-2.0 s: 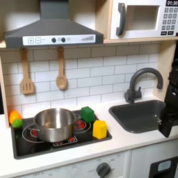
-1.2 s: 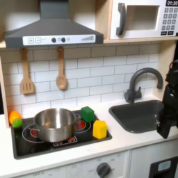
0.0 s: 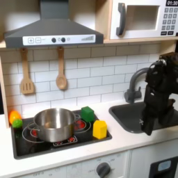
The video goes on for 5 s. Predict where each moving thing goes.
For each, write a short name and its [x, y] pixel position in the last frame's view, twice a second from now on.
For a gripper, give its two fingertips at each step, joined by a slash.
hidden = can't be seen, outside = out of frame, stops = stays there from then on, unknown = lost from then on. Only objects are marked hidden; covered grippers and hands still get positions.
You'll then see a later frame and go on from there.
gripper: [147, 132]/[160, 125] [136, 130]/[148, 123] [127, 121]/[139, 112] [115, 112]/[127, 105] [106, 117]/[118, 112] [96, 119]/[108, 113] [85, 124]/[97, 116] [75, 121]/[86, 113] [63, 116]/[74, 108] [58, 123]/[69, 115] [54, 129]/[65, 120]

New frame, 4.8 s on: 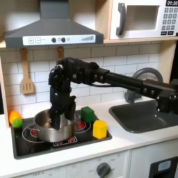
steel pot: [55, 125] [55, 125] [55, 125] [55, 125] [55, 125] [55, 125] [55, 125] [55, 125] [53, 126] [52, 127] [50, 128]
gripper: [56, 128]/[67, 119] [53, 128]/[63, 120] [54, 127]/[64, 119] [57, 114]/[67, 107] [54, 115]/[65, 108] [53, 121]/[64, 114] [53, 130]/[63, 123] [47, 128]/[58, 120] [44, 127]/[54, 120] [41, 129]/[52, 121] [37, 133]/[47, 124]

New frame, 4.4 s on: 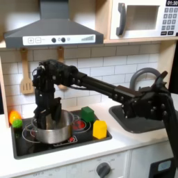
steel pot: [52, 127] [51, 128] [49, 129] [47, 130] stops
gripper: [42, 128]/[53, 121] [38, 132]/[48, 124] [35, 134]/[46, 125] [38, 136]/[49, 127] [44, 133]/[54, 125] [47, 131]/[57, 122] [49, 122]/[60, 114] [54, 113]/[66, 105] [72, 109]/[84, 102] [85, 110]/[98, 105] [91, 115]/[105, 110]

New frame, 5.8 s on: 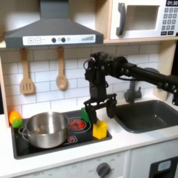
gripper: [94, 122]/[108, 117] [95, 122]/[107, 116] [99, 121]/[111, 115] [100, 123]/[111, 117] [97, 125]/[108, 118] [96, 124]/[107, 118] [96, 126]/[106, 119] [96, 128]/[106, 122] [96, 129]/[106, 123] [95, 131]/[105, 126] [95, 133]/[105, 127]

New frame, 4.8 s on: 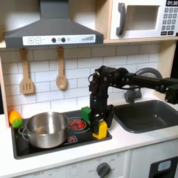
yellow block: [100, 130] [99, 130] [99, 130] [99, 127] [97, 122] [95, 117] [93, 112] [88, 107] [80, 105] [71, 109] [63, 112]
gripper: [95, 132]/[105, 127] [95, 133]/[104, 128] [96, 132]/[103, 128] [96, 128]/[104, 124] [94, 125]/[101, 121] [92, 118]/[99, 114] [89, 114]/[97, 109] [85, 110]/[93, 104] [77, 109]/[85, 103] [67, 112]/[75, 106] [59, 116]/[67, 110]

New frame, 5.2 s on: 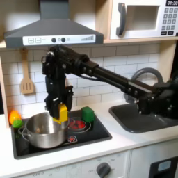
steel pot: [47, 130] [47, 130] [47, 130] [47, 130] [47, 130] [47, 130] [47, 130] [47, 130] [47, 130] [47, 130] [52, 128]
yellow block: [60, 113] [49, 117] [45, 121] [47, 123] [51, 125] [50, 127] [49, 128] [48, 129] [47, 129] [47, 129] [52, 126]
gripper: [56, 116]/[64, 110] [44, 120]/[52, 114] [40, 123]/[49, 117] [43, 127]/[51, 121] [48, 127]/[56, 121] [47, 128]/[55, 122] [46, 131]/[54, 125] [44, 131]/[55, 123] [44, 131]/[55, 124] [45, 132]/[56, 124] [51, 129]/[61, 122]

